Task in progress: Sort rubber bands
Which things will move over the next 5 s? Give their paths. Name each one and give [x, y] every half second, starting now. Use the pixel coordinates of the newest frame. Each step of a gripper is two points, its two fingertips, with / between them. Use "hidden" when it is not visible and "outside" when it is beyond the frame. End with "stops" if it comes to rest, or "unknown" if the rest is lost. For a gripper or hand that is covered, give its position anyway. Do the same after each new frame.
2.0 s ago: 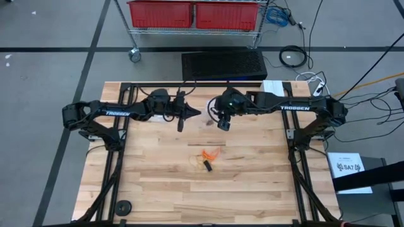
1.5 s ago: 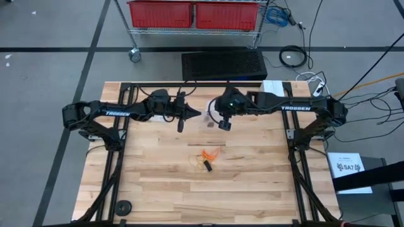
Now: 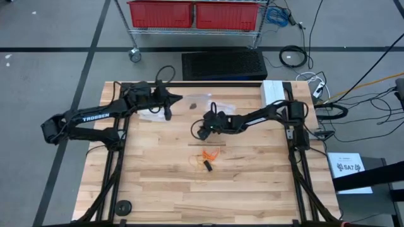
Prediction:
clear plastic bag with dark rubber bands: [196, 103] [196, 103] [195, 112] [193, 108] [191, 112] [189, 117] [193, 115] stops
robot's left gripper: [182, 97]/[182, 97] [182, 98]/[182, 98] [187, 106]/[187, 106] stops
robot's right gripper: [201, 127]/[206, 122] [203, 123]/[203, 123] [199, 106]/[199, 106] [198, 104]/[198, 104] [198, 104]/[198, 104] [195, 112]/[196, 111] [195, 112]/[196, 111] [218, 127]/[218, 127] [221, 130]/[224, 126] [229, 133]/[232, 124] [229, 132]/[230, 129]

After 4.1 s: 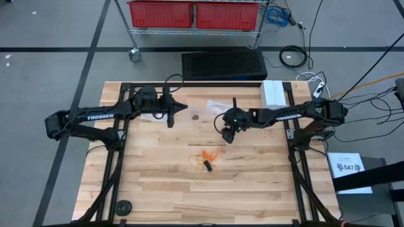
robot's right gripper: [221, 131]/[225, 125] [229, 133]/[232, 123] [230, 131]/[230, 130] [206, 113]/[206, 112] [200, 113]/[200, 113] [200, 111]/[200, 111] [201, 110]/[201, 110] [201, 108]/[201, 108] [201, 110]/[201, 110] [201, 113]/[201, 113] [200, 108]/[200, 108]

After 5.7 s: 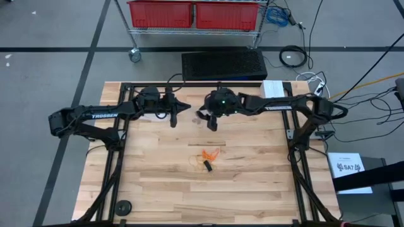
robot's right gripper: [199, 116]/[200, 109] [203, 114]/[204, 107] [204, 108]/[204, 108] [205, 110]/[205, 110] [206, 110]/[206, 110] [206, 111]/[206, 111] [206, 111]/[206, 111] [206, 111]/[206, 111] [203, 114]/[203, 112] [202, 117]/[204, 109] [205, 114]/[206, 107]

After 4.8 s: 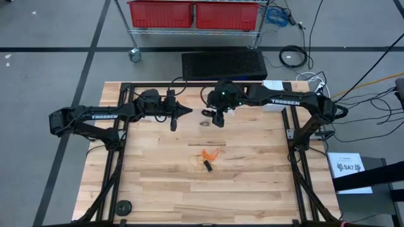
robot's right gripper: [206, 114]/[207, 107] [205, 113]/[207, 106] [208, 108]/[208, 107] [207, 108]/[207, 108] [206, 112]/[206, 112] [203, 118]/[203, 117] [199, 117]/[200, 111] [217, 115]/[218, 110] [211, 155]/[213, 151] [205, 166]/[208, 161] [204, 166]/[207, 161]

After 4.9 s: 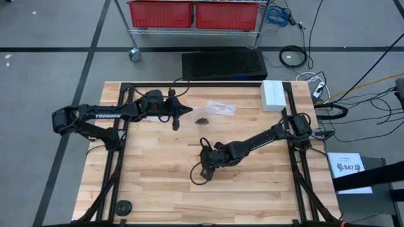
robot's right gripper: [204, 166]/[207, 161] [205, 165]/[207, 161] [206, 161]/[206, 161] [212, 120]/[212, 120] [206, 113]/[206, 113] [204, 112]/[204, 112] [206, 110]/[206, 110] [207, 110]/[207, 110] [205, 114]/[205, 114] [201, 117]/[201, 117] [197, 118]/[198, 112]

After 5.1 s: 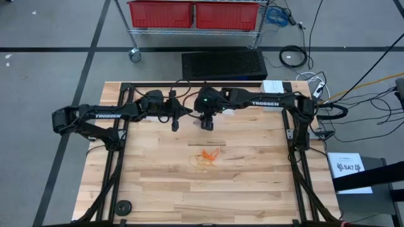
clear plastic bag with dark rubber bands: [199, 119] [185, 111] [182, 114] [193, 128] [195, 124] [191, 124] [198, 120] [204, 116] [205, 116] stops
black rubber band bundle: [199, 124] hidden hidden hidden hidden [186, 119] [194, 119] [203, 119] [205, 121] [205, 124] [205, 125]
robot's left gripper: [192, 111]/[192, 111] [181, 97]/[181, 97] [182, 112]/[182, 112] [199, 128]/[199, 133] [194, 116]/[194, 121] [191, 108]/[190, 113] [190, 103]/[189, 107] [192, 107]/[191, 112] [196, 105]/[195, 111] [197, 107]/[197, 111] [197, 109]/[197, 109]
robot's right gripper: [198, 118]/[198, 111] [210, 116]/[211, 114] [212, 137]/[212, 137] [216, 138]/[216, 138] [210, 127]/[211, 126] [201, 121]/[207, 119] [201, 116]/[201, 115] [207, 110]/[207, 110] stops

